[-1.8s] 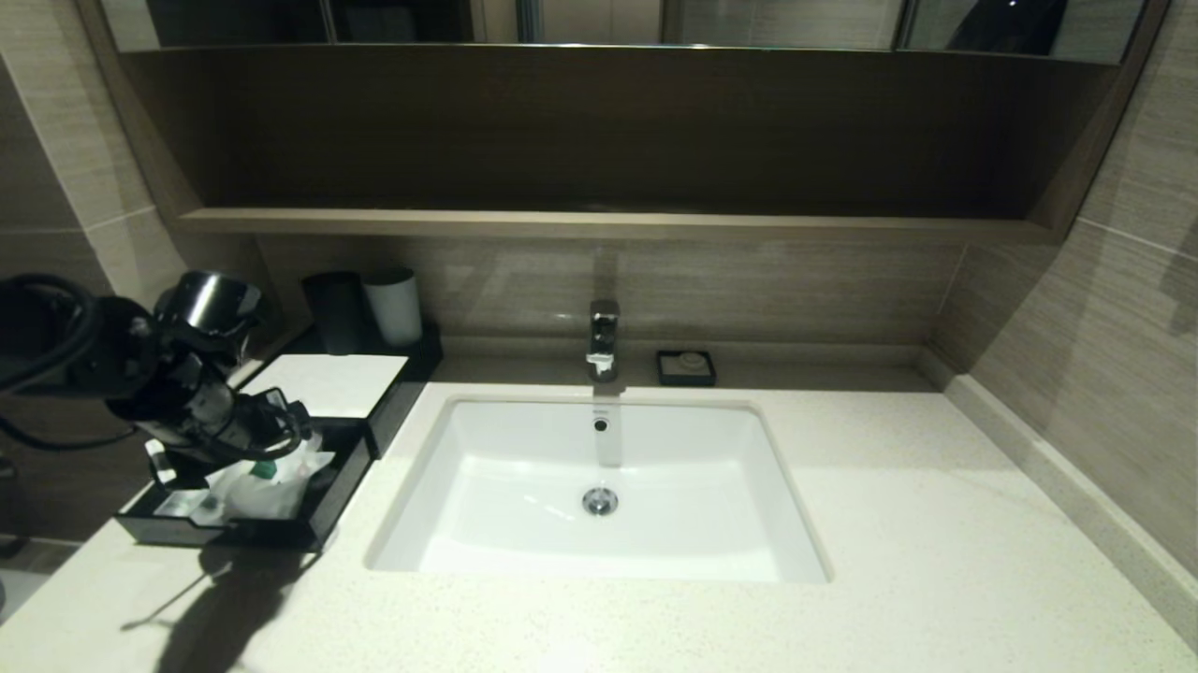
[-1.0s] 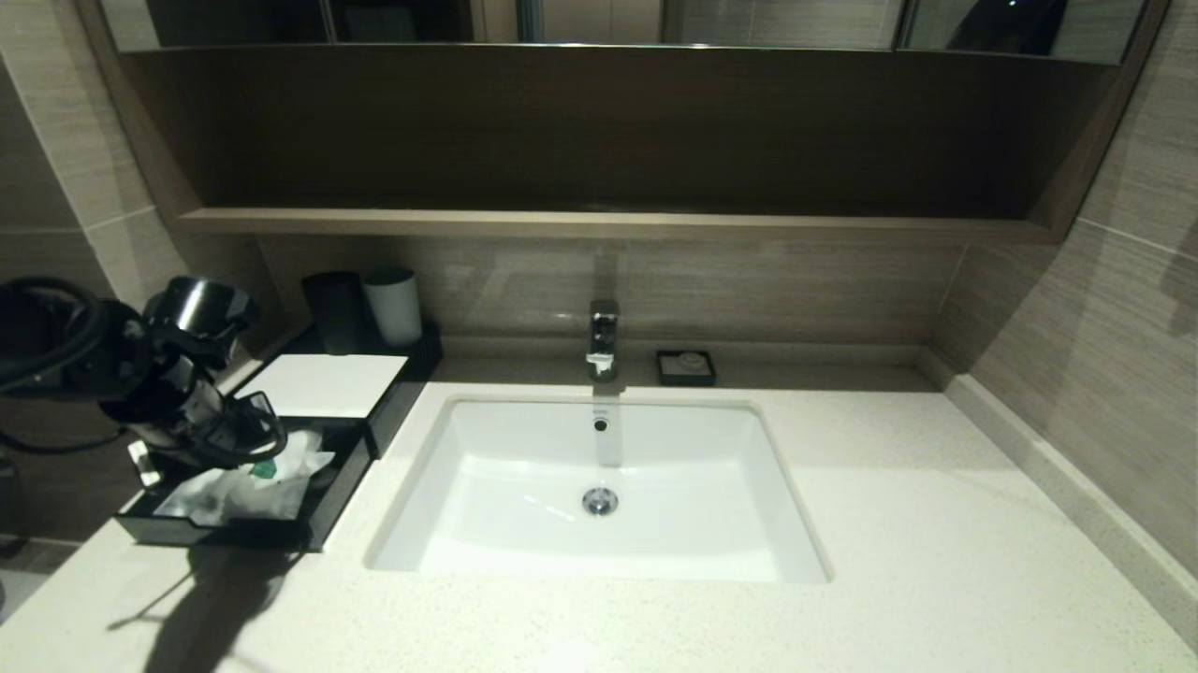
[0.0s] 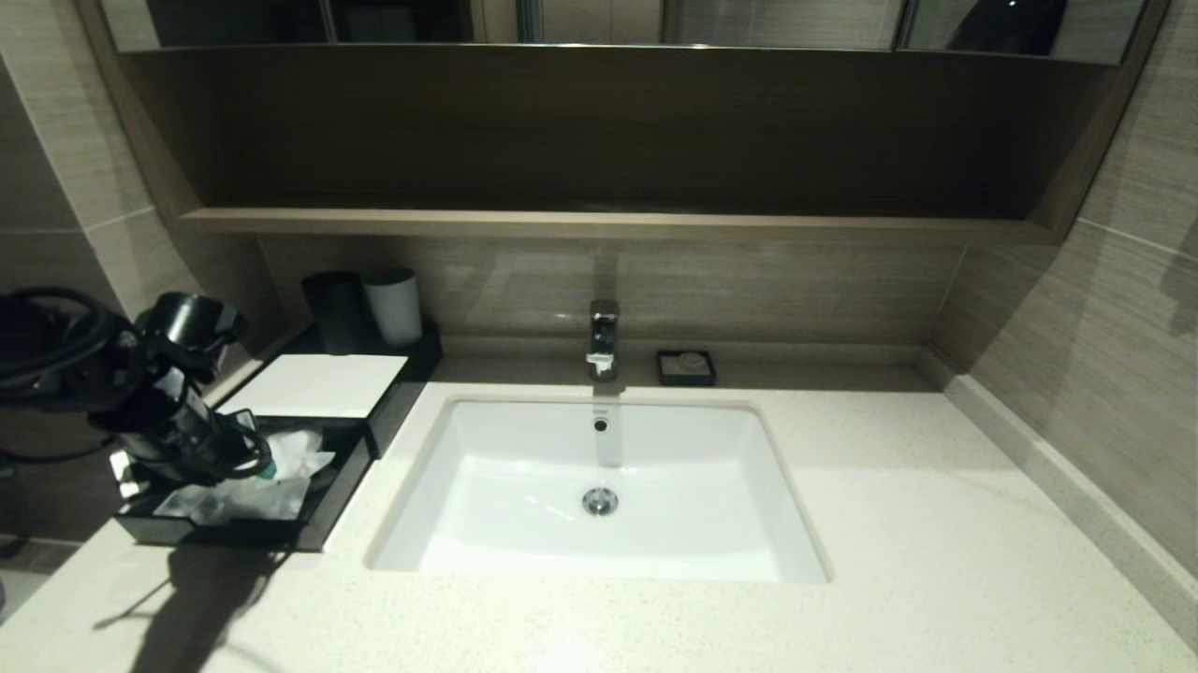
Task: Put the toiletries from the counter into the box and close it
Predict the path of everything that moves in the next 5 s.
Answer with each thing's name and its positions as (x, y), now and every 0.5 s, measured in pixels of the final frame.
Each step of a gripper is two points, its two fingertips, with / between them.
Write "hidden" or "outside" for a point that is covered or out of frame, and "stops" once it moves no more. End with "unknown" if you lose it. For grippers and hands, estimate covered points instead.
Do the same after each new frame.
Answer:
robot's left gripper: (213, 480)/(215, 479) (213, 491)/(215, 490) (214, 501)/(217, 500) (230, 504)/(233, 503) (233, 491)/(236, 490) (208, 482)/(211, 481) (192, 529)/(195, 528) (184, 552)/(187, 552) (188, 559)/(191, 558) (194, 557)/(197, 556) (201, 551)/(204, 550)

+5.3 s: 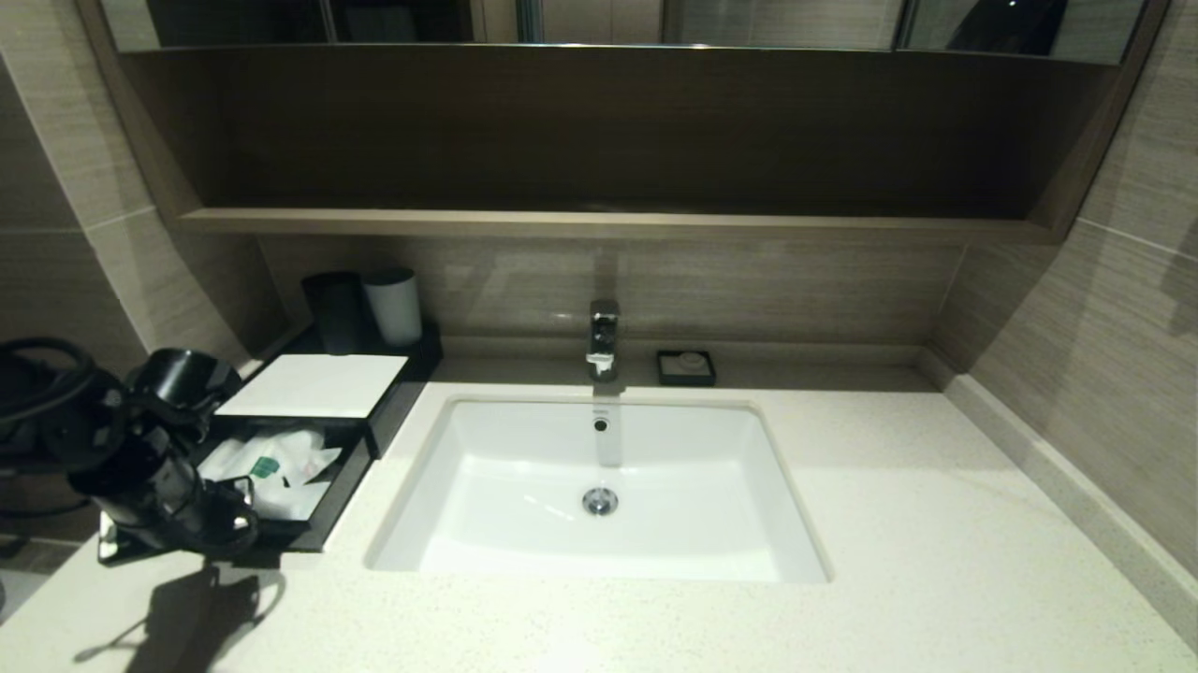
black box drawer: (253, 480) (256, 477) (260, 469) (268, 459) (275, 450) (281, 442) (286, 435) stops
white toiletry packet with green label: (268, 467) (271, 463) (275, 456) (282, 447) (288, 438) (294, 431) (299, 425) stops
robot's left gripper: (205, 546)/(208, 546) (211, 536)/(214, 536) (217, 527)/(220, 526) (224, 513)/(227, 512) (233, 497)/(236, 496) (241, 487)/(244, 486) (246, 478)/(249, 477) (252, 465)/(254, 464) (255, 461)/(258, 460) (247, 446)/(249, 445) (239, 470)/(242, 470)

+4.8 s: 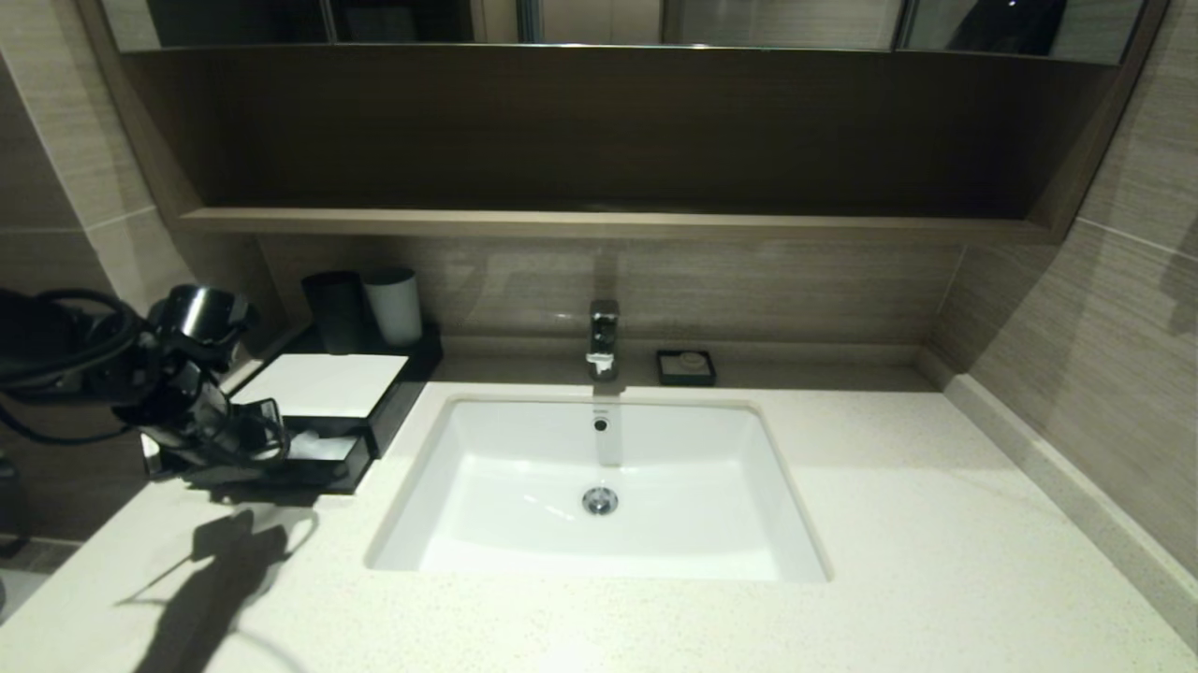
black box drawer: (288, 432) (288, 432) (288, 432) (288, 432) (290, 431) (293, 426) (297, 421) (301, 415) (305, 409) stops
robot's left gripper: (240, 460)/(242, 459) (238, 482)/(241, 482) (241, 492)/(244, 491) (246, 492)/(248, 492) (252, 484)/(255, 483) (255, 475)/(258, 474) (261, 469)/(263, 468) (268, 463)/(270, 462) (272, 458)/(274, 458) stops

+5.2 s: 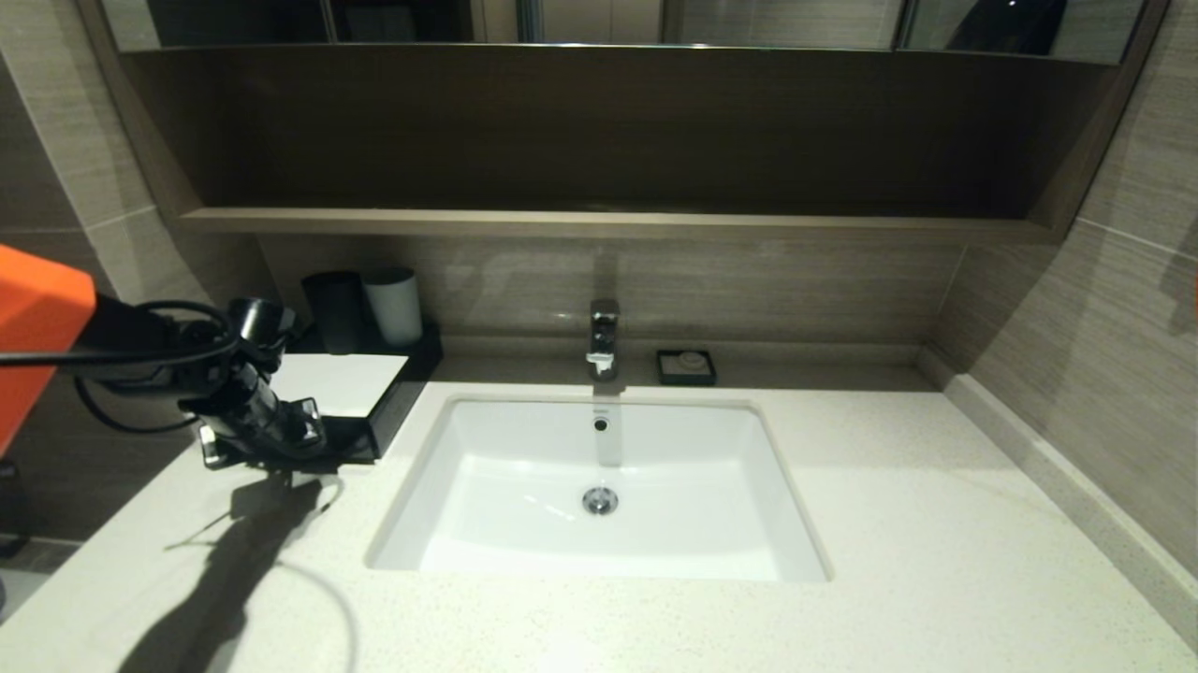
robot's left gripper: (282, 454)/(285, 453) (286, 449)/(288, 449) (286, 447)/(288, 446) (282, 450)/(285, 449) (266, 447)/(268, 446) (224, 415)/(227, 414) (198, 387)/(201, 386) (151, 448)/(155, 448) (53, 517)/(57, 517) outside outside

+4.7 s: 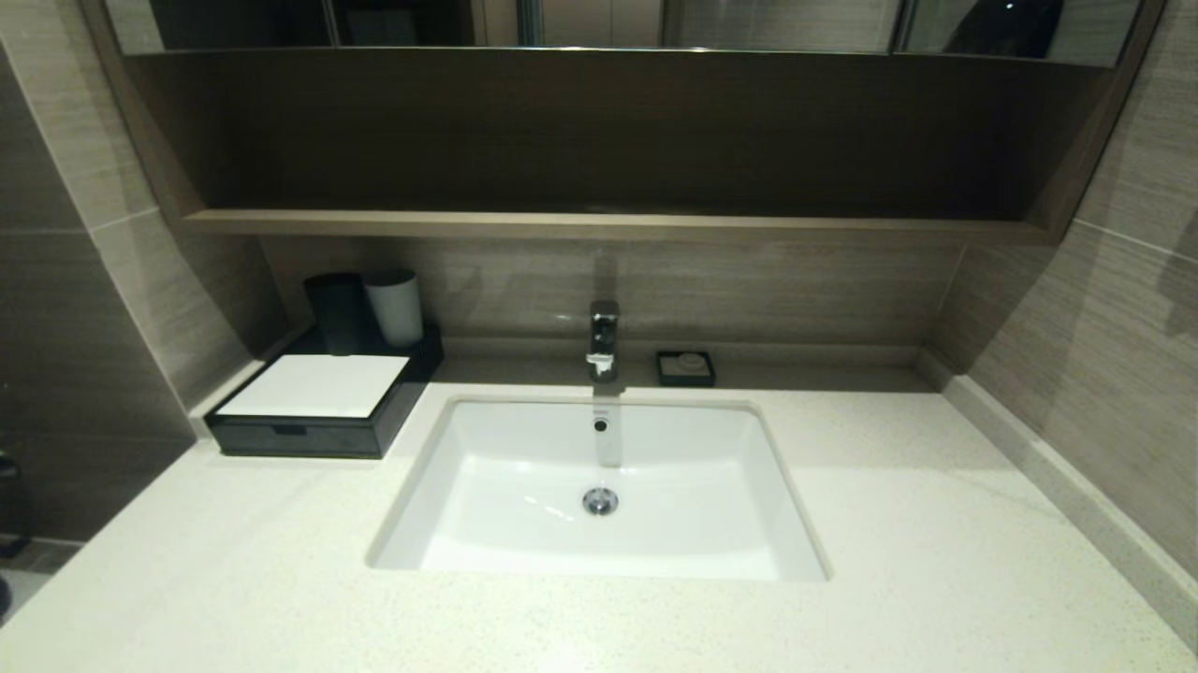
robot's left gripper: outside/(1, 587) outside outside outside outside outside outside outside outside stops

